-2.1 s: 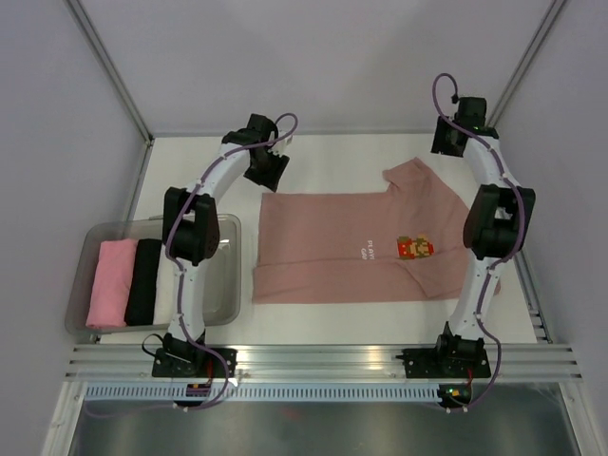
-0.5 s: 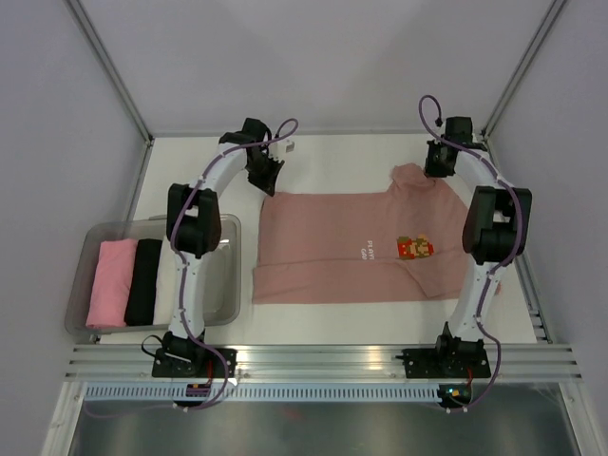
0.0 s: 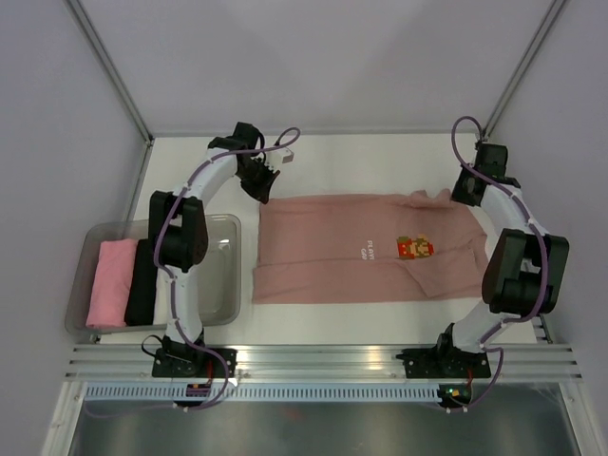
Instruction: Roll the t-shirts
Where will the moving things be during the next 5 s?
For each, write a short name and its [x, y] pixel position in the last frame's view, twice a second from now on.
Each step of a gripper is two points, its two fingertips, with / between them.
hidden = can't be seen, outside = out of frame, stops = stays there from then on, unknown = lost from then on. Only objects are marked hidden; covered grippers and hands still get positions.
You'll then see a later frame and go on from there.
robot's left gripper: [267, 202]/[267, 202] [267, 219]/[267, 219] [266, 231]/[266, 231] [264, 236]/[264, 237] [264, 226]/[266, 232] [274, 228]/[276, 233] [269, 238]/[271, 243] [268, 238]/[270, 242] [268, 233]/[271, 239] stops
robot's right gripper: [457, 198]/[457, 198] [469, 225]/[469, 225] [474, 239]/[474, 239] [473, 243]/[473, 243] [470, 239]/[485, 248] [409, 210]/[409, 210] [380, 237]/[380, 237] [386, 253]/[386, 253] [417, 219]/[428, 222] [426, 230]/[427, 230] [416, 227]/[416, 227]

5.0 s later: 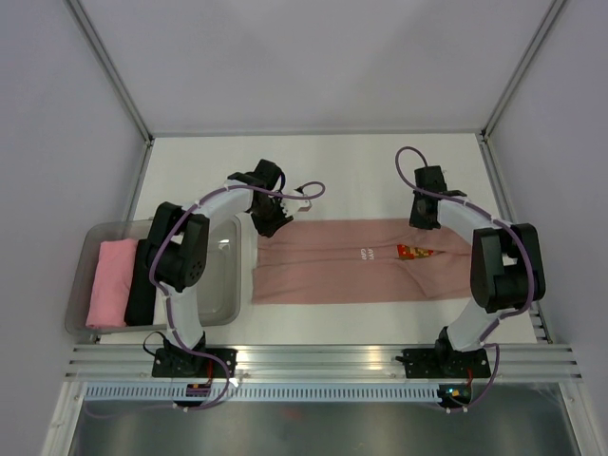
robot's right gripper: [419, 226]/[419, 226] [414, 227]/[427, 229] [424, 225]/[436, 228] [429, 225]/[429, 225] [418, 232]/[418, 232] [403, 229]/[415, 231] [453, 211]/[453, 211] [462, 239]/[462, 239] [470, 235]/[470, 235] [418, 244]/[418, 244] [429, 218]/[429, 218]

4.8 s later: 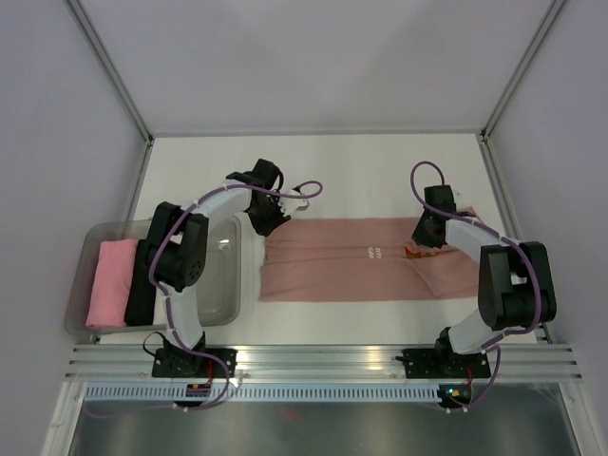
dusty pink printed t-shirt: [381, 257] [381, 257] [381, 257] [381, 256] [382, 256] [378, 249] [374, 242] [371, 236] [357, 232] stops
robot's left gripper: [266, 229]/[269, 235] [266, 229]/[269, 235] [266, 228]/[269, 234] [265, 228]/[268, 234] [265, 228]/[268, 234] [266, 220]/[269, 226] [273, 206]/[277, 212] [269, 230]/[273, 235] [278, 265]/[280, 271] [285, 286]/[286, 293] [269, 279]/[270, 286]
robot's right gripper: [420, 240]/[420, 240] [443, 218]/[443, 218] [417, 233]/[417, 233] [425, 224]/[425, 224] [454, 240]/[454, 240] [475, 223]/[475, 223] [469, 274]/[469, 274] [462, 223]/[462, 223] [414, 174]/[414, 174] [409, 165]/[414, 167] [413, 180]/[422, 186]

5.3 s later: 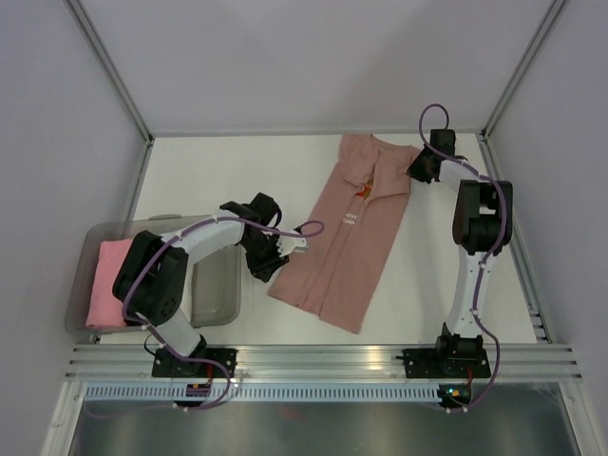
dusty pink printed t-shirt: [351, 231] [340, 232] stops
robot's left gripper: [266, 273]/[268, 281] [276, 287]/[276, 296] [279, 287]/[279, 297] [276, 280]/[278, 290] [271, 274]/[275, 285] [268, 282]/[271, 292] [279, 304]/[277, 320] [290, 309]/[286, 324] [292, 309]/[288, 322] [294, 314]/[294, 314] [295, 312]/[295, 312]
robot's right gripper: [409, 175]/[409, 175] [377, 168]/[377, 168] [385, 158]/[393, 162] [405, 190]/[414, 194] [379, 285]/[391, 287] [362, 308]/[368, 309] [378, 304]/[378, 304] [366, 250]/[379, 247] [386, 305]/[385, 287] [382, 330]/[375, 316] [374, 315]/[374, 315]

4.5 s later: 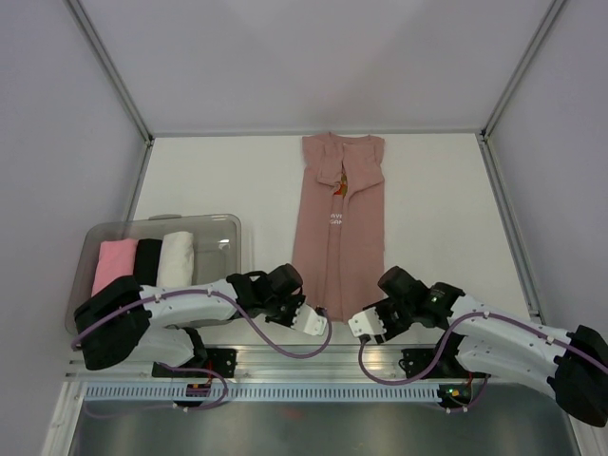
dusty pink printed t-shirt: [341, 231] [341, 229] [341, 226] [340, 220] [340, 217] stops
robot's left gripper: [294, 314]/[294, 314] [296, 311]/[296, 311] [296, 294]/[296, 294] [299, 273]/[299, 273] [295, 268]/[295, 268] [295, 266]/[295, 266] [295, 260]/[295, 267] [298, 252]/[298, 266] [298, 272]/[295, 286] [296, 279]/[296, 279] [297, 274]/[297, 274]
robot's right gripper: [381, 329]/[375, 316] [373, 314]/[373, 314] [372, 305]/[372, 305] [370, 285]/[370, 285] [373, 277]/[373, 277] [369, 260]/[376, 251] [378, 271]/[387, 271] [380, 277]/[381, 277] [377, 273]/[384, 274] [375, 272]/[382, 257] [371, 298]/[372, 278]

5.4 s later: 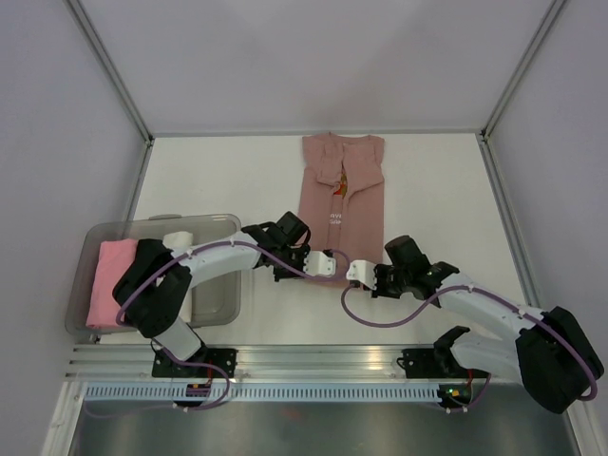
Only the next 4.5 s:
dusty pink printed t-shirt: [340, 213] [337, 219] [334, 226] stops
robot's left gripper: [296, 276]/[296, 276] [291, 300]/[291, 300] [290, 289]/[290, 289] [290, 280]/[290, 287] [295, 267]/[295, 278] [297, 282]/[297, 291] [296, 286]/[296, 286] [296, 288]/[296, 288] [296, 286]/[296, 286] [294, 274]/[296, 282]
robot's right gripper: [372, 287]/[372, 287] [374, 305]/[374, 305] [371, 292]/[371, 292] [370, 285]/[370, 285] [370, 282]/[370, 282] [371, 282]/[371, 282] [371, 272]/[375, 268] [361, 272]/[361, 272] [359, 284]/[359, 284] [360, 284]/[360, 284]

